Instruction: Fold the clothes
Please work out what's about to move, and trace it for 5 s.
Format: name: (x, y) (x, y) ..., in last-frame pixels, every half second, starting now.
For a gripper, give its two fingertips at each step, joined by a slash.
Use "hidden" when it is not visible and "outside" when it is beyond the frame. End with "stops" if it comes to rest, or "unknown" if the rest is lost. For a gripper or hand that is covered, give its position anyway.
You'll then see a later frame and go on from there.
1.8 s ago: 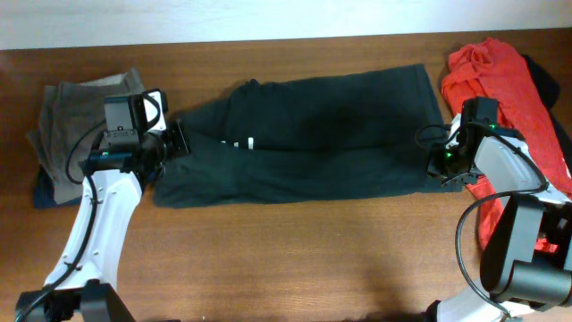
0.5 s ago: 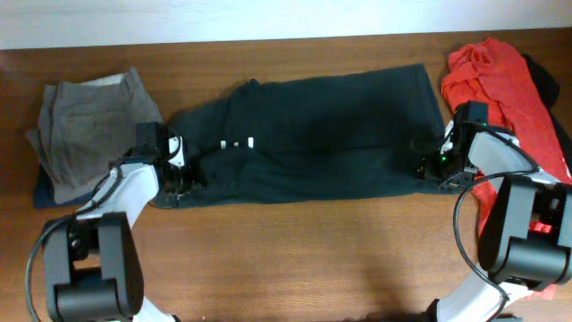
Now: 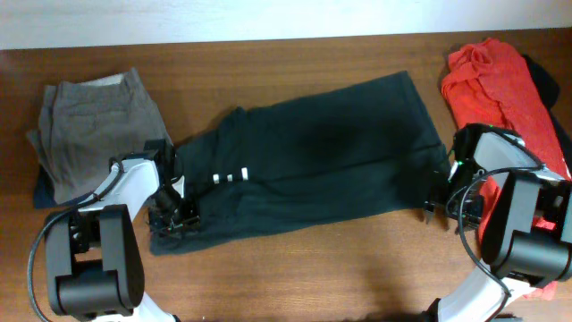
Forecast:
dark green T-shirt: (307, 165) (302, 168) (302, 168) (302, 168) (310, 176) (316, 182) stops
robot's left gripper: (182, 236)/(199, 230) (171, 230)/(190, 222) (166, 204)/(191, 193) (166, 205)/(192, 194) (166, 205)/(192, 194) (166, 203)/(192, 192) (167, 110)/(197, 106) (195, 147)/(219, 142) (204, 152)/(214, 149) (217, 115)/(233, 111) (232, 129)/(245, 127)
robot's right gripper: (427, 222)/(454, 232) (434, 216)/(460, 228) (435, 182)/(469, 196) (420, 198)/(452, 211) (440, 225)/(441, 225) (453, 234)/(455, 235) (453, 202)/(484, 220) (453, 202)/(485, 220) (450, 195)/(481, 211) (436, 195)/(466, 211) (436, 197)/(466, 212)

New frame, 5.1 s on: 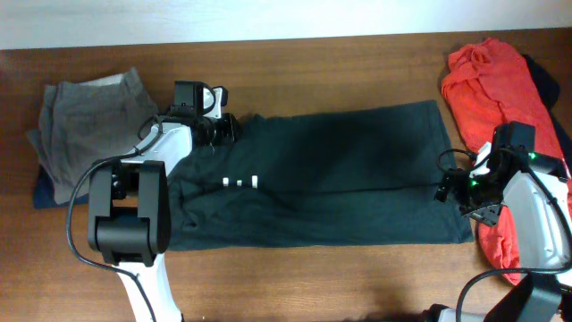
dark green T-shirt: (317, 182) (316, 181) (316, 182) (316, 182) (314, 184) (312, 187) (304, 203) (299, 213) stops
robot's left gripper: (234, 129)/(242, 128) (237, 122)/(237, 122) (234, 136)/(234, 136) (240, 139)/(240, 139) (240, 139)/(240, 139) (232, 137)/(232, 137) (226, 176)/(226, 176) (221, 198)/(221, 198) (223, 207)/(230, 206) (216, 185)/(235, 183) (228, 176)/(249, 174)
robot's right gripper: (436, 197)/(466, 212) (444, 149)/(476, 161) (416, 107)/(446, 112) (406, 104)/(434, 106) (423, 105)/(423, 105) (442, 122)/(442, 122) (462, 160)/(463, 160) (465, 180)/(465, 180) (454, 200)/(454, 200) stops

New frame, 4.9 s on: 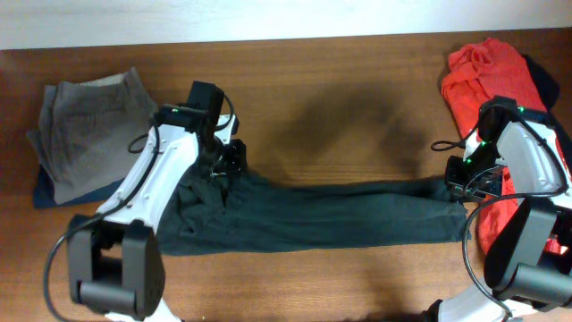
robot's left gripper: (224, 172)/(246, 170) (242, 172)/(242, 172) (236, 176)/(236, 176) (229, 221)/(242, 222) (230, 181)/(263, 182) (251, 190)/(279, 192) (276, 200)/(300, 207) (266, 198)/(286, 205) (266, 195)/(266, 195) (201, 144)/(201, 144) (235, 182)/(235, 182)

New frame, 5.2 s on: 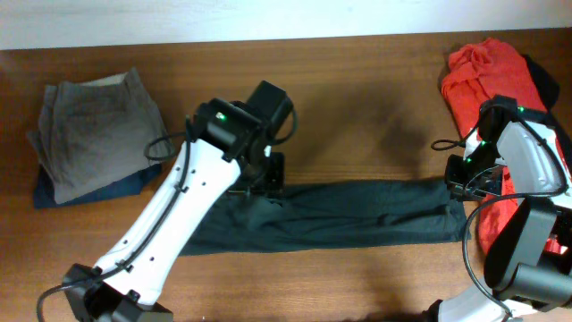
robot's left gripper: (258, 189)/(258, 189) (277, 183)/(277, 183) (250, 163)/(276, 165) (203, 143)/(227, 138) (217, 172)/(229, 171) (217, 168)/(217, 168) (206, 197)/(206, 197) (204, 227)/(211, 227) (200, 193)/(216, 193) (222, 154)/(245, 151) (251, 157)/(252, 157)

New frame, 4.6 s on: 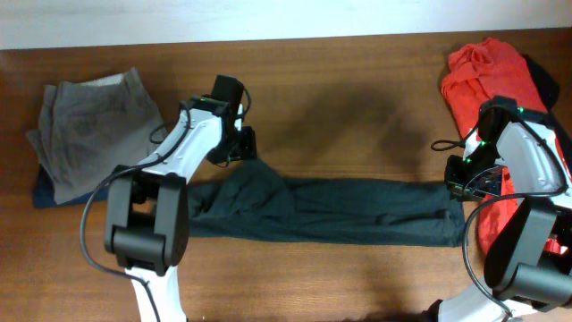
dark green T-shirt: (302, 208) (300, 205) (295, 202) (284, 198) (290, 203) (299, 207) stops
robot's left gripper: (230, 156)/(253, 153) (252, 158)/(252, 158) (250, 118)/(250, 118) (214, 85)/(214, 85) (231, 146)/(231, 146) (223, 177)/(223, 177) (255, 199)/(255, 199) (280, 181)/(280, 181) (286, 184)/(303, 186) (274, 190)/(292, 193) (222, 166)/(242, 164)
robot's right gripper: (451, 197)/(457, 199) (451, 197)/(457, 199) (451, 197)/(456, 199) (451, 197)/(456, 199) (451, 197)/(456, 199) (451, 198)/(456, 199) (451, 198)/(456, 199) (450, 197)/(455, 199) (461, 206)/(477, 213) (443, 217)/(471, 231) (441, 222)/(450, 227)

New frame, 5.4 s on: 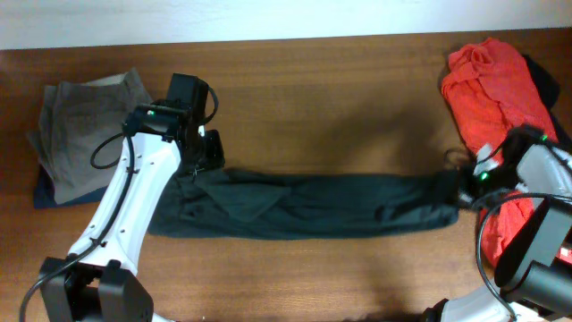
dark green T-shirt: (298, 204) (310, 199) (290, 200) (286, 201) (286, 201) (286, 201) (286, 201) (286, 204) (283, 209) stops
robot's left gripper: (195, 166)/(215, 161) (195, 166)/(214, 162) (195, 166)/(214, 162) (195, 166)/(214, 162) (190, 170)/(218, 164) (171, 171)/(201, 163) (187, 180)/(216, 177) (187, 198)/(215, 195) (179, 206)/(209, 204) (181, 209)/(210, 205) (201, 210)/(203, 210)
robot's right gripper: (449, 200)/(449, 200) (444, 173)/(445, 173) (362, 186)/(363, 186) (334, 199)/(339, 197) (339, 197)/(351, 193) (376, 177)/(389, 176) stops

